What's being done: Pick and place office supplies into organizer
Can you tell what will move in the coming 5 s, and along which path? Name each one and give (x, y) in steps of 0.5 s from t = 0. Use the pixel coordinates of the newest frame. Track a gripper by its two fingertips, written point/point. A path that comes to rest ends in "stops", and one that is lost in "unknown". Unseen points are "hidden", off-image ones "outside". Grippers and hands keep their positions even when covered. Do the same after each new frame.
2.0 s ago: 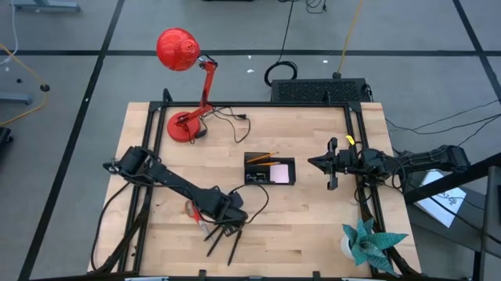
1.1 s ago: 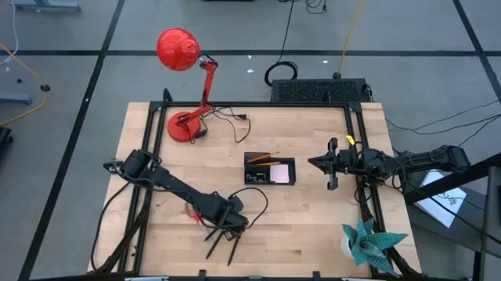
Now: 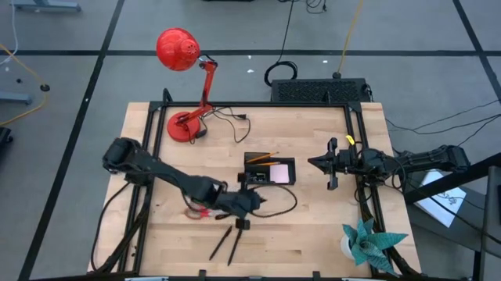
black pen 1: (235, 214) hidden (259, 165) stops
robot's left gripper: (262, 200)/(262, 201) (279, 172)/(279, 173) (270, 156)/(270, 157) (270, 159)/(270, 160) (270, 156)/(270, 162) (262, 149)/(262, 158) (232, 199)/(235, 208) (228, 231)/(231, 239) (223, 226)/(226, 233) (226, 227)/(230, 235) (226, 231)/(229, 238)

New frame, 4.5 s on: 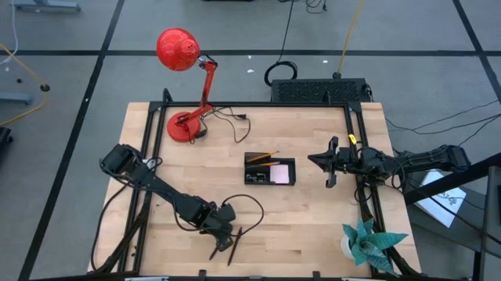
black pen 2: (221, 243) (220, 243) (220, 242) (222, 237) (223, 233) (219, 227) (240, 198) hidden hidden (258, 159) (259, 159)
robot's left gripper: (226, 227)/(230, 235) (226, 231)/(229, 238) (220, 226)/(222, 234) (218, 226)/(218, 232) (219, 229)/(219, 231) (234, 226)/(234, 228) (271, 195)/(271, 197) (274, 150)/(274, 152) (267, 157)/(267, 159) stops

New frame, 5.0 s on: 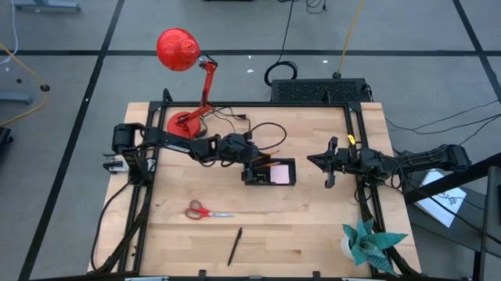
robot's left gripper: (265, 157)/(265, 163) (263, 153)/(263, 161) (245, 199)/(245, 204) (238, 235)/(239, 240) (245, 258)/(245, 264) (251, 255)/(254, 260) (243, 237)/(247, 240) (242, 237)/(246, 241) (238, 237)/(245, 244) (233, 230)/(246, 241) (233, 233)/(240, 240)

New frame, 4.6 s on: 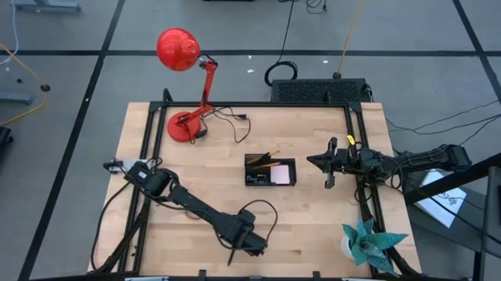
black pen 3: (235, 246) (234, 244) (236, 238) (256, 213) (270, 187) (265, 163) (260, 157) (261, 158) stops
robot's left gripper: (232, 231)/(244, 241) (234, 234)/(239, 239) (248, 232)/(248, 233) (273, 199)/(274, 201) (287, 175)/(287, 177) (275, 155)/(275, 157) (263, 152)/(263, 154) (262, 153)/(262, 155) (263, 153)/(263, 155) (263, 154)/(264, 160) (264, 152)/(265, 162)
robot's right gripper: (307, 159)/(307, 159) (307, 159)/(307, 159) (307, 159)/(307, 159) (307, 159)/(307, 159) (306, 160)/(306, 159) (306, 161)/(306, 161) (307, 159)/(307, 159) (314, 151)/(314, 150) stops

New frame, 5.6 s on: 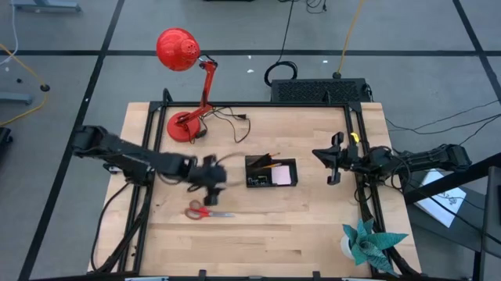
red-handled scissors: (206, 212) (206, 212) (206, 212) (204, 210) (202, 206) (213, 189) (239, 167) (245, 146) (245, 137) (244, 155) (227, 202)
robot's left gripper: (227, 177)/(228, 187) (198, 203)/(198, 213) (195, 205)/(194, 215) (191, 205)/(189, 215) (191, 207)/(190, 209) (202, 188)/(202, 189) (230, 161)/(229, 161) (240, 140)/(239, 141) (238, 127)/(237, 127) (237, 139)/(236, 139) (222, 205)/(222, 207)

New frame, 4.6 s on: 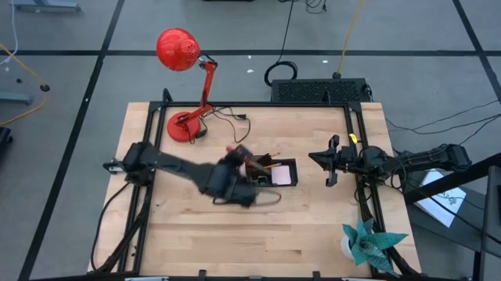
red-handled scissors: (243, 159) (222, 212) (222, 216) hidden (196, 205) (207, 208) (210, 210) (213, 212) stops
robot's left gripper: (236, 150)/(235, 151) (220, 213)/(220, 214) (212, 223)/(212, 223) (206, 213)/(206, 213) (194, 197)/(193, 197) (208, 198)/(207, 198) (215, 202)/(210, 201) (223, 208)/(214, 205) (226, 199)/(221, 207) (229, 224)/(233, 230) (220, 209)/(227, 213)
robot's right gripper: (309, 155)/(309, 155) (310, 154)/(310, 154) (309, 156)/(309, 156) (309, 156)/(309, 156) (309, 156)/(309, 156) (308, 157)/(308, 157) (308, 157)/(308, 157) (308, 157)/(308, 157) (308, 157)/(308, 157) (307, 159)/(307, 159) (307, 167)/(307, 167)

